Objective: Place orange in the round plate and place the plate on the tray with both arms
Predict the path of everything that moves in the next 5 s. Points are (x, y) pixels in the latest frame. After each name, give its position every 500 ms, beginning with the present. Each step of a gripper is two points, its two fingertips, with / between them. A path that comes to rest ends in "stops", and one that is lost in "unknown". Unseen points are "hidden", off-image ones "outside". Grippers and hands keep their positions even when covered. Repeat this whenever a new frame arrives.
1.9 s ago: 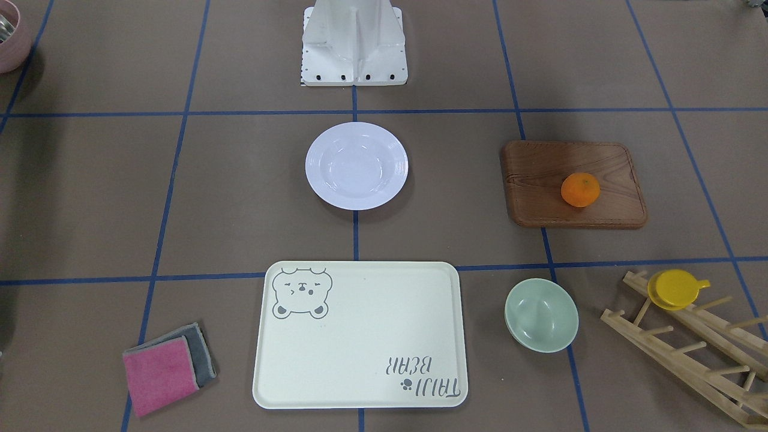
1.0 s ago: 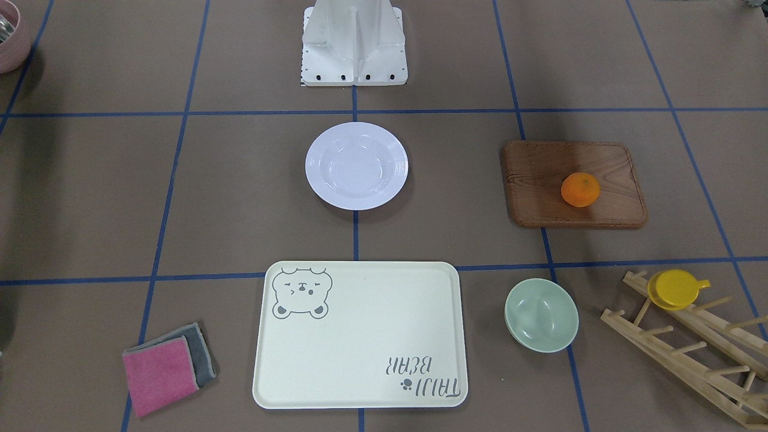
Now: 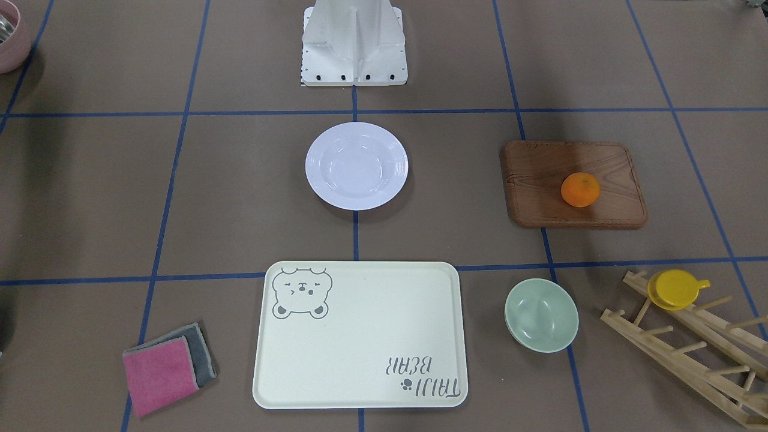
orange: (581, 190) (581, 190) (581, 190) (581, 190) (581, 190) (581, 190) (580, 190) (575, 186) (543, 179) (477, 171) (411, 164)
robot's left gripper: outside/(750, 155) (687, 168)/(644, 157) (629, 172)/(588, 160) (619, 189)/(578, 179) (610, 194)/(569, 185) (605, 193)/(564, 184) (602, 193)/(563, 184) (596, 192)/(563, 185) (570, 173)/(539, 168) (491, 159)/(459, 156) (413, 155)/(380, 153)

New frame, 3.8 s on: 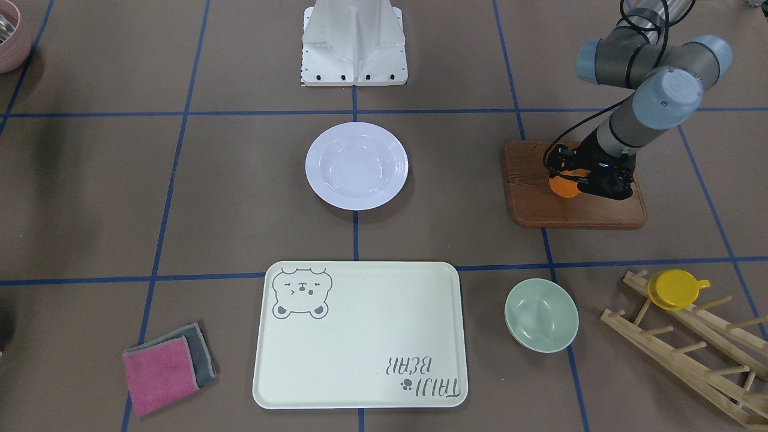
orange: (568, 181) (501, 174) (435, 167) (368, 160) (365, 162) (362, 164) stops
robot's left gripper: (586, 185)/(555, 178) (532, 164)/(500, 160) (434, 153)/(402, 151) (386, 160)/(354, 158) (377, 160)/(346, 157) (376, 164)/(346, 161) (380, 163)/(341, 159) (387, 159)/(346, 153) (447, 151)/(404, 141) (527, 167)/(482, 155) (578, 176)/(531, 164)
robot's right gripper: outside outside outside outside outside (1, 180)/outside (9, 182)/outside (45, 198)/outside (127, 226)/(84, 238) (246, 208)/(214, 215) (306, 161)/(286, 171)

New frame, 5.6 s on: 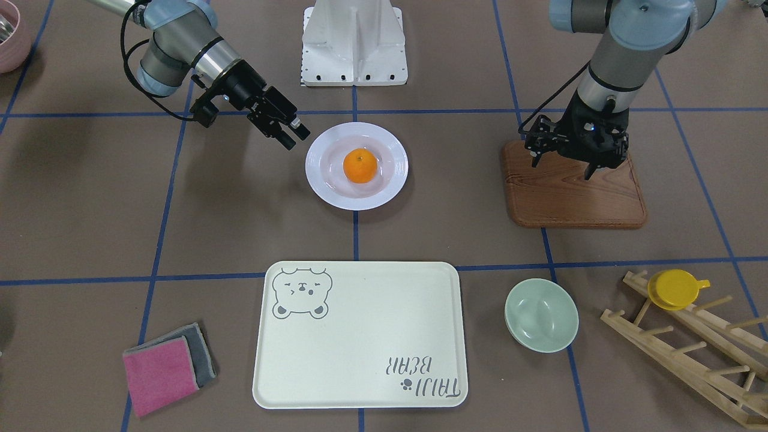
orange: (360, 166) (360, 166) (360, 166) (360, 166) (362, 166) (365, 166) (369, 167) (374, 178) (375, 216) (371, 267) (369, 308)
white round plate: (356, 166) (356, 166) (356, 166) (356, 166) (358, 166) (361, 166) (364, 167) (367, 168) (368, 199) (367, 248) (367, 288)
robot's left gripper: (584, 176)/(536, 165) (583, 175)/(535, 164) (580, 176)/(532, 165) (579, 175)/(532, 164) (580, 176)/(532, 165) (579, 175)/(531, 164) (579, 175)/(531, 164) (579, 175)/(531, 164) (578, 174)/(530, 163) (577, 169)/(528, 158) (576, 163)/(527, 151)
robot's right gripper: (308, 138)/(294, 148) (308, 140)/(295, 150) (296, 144)/(287, 155) (308, 151)/(295, 161) (325, 152)/(311, 162) (327, 155)/(315, 162) (328, 160)/(321, 163) (328, 160)/(327, 160) (326, 159)/(326, 160) (316, 192)/(316, 193) (327, 275)/(327, 275)

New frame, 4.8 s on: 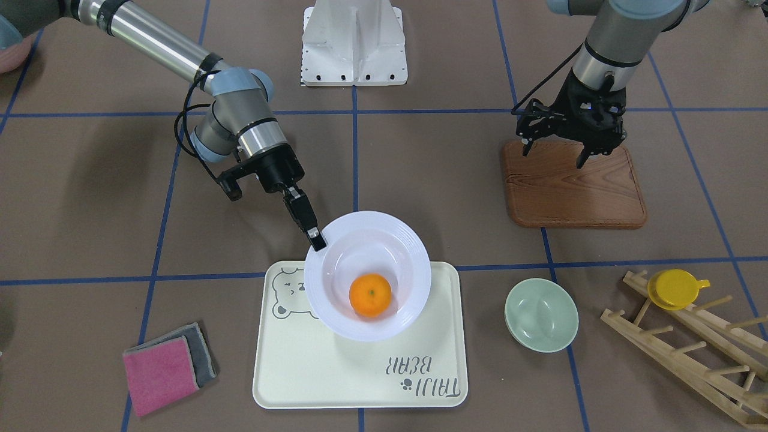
orange: (370, 295) (367, 323) (366, 339) (366, 333) stops
white round plate: (367, 275) (366, 303) (364, 320) stops
robot's left gripper: (576, 166)/(527, 154) (576, 161)/(526, 149) (576, 159)/(526, 147) (578, 154)/(528, 143) (597, 149)/(547, 136) (626, 149)/(576, 131) (688, 153)/(636, 133) outside/(724, 140) outside/(761, 137) stops
robot's right gripper: (321, 243)/(321, 243) (326, 289)/(325, 289) (329, 290)/(328, 288) (323, 250)/(317, 248) (315, 208)/(298, 213) (258, 215)/(224, 227) (101, 211)/(52, 231) outside outside outside outside

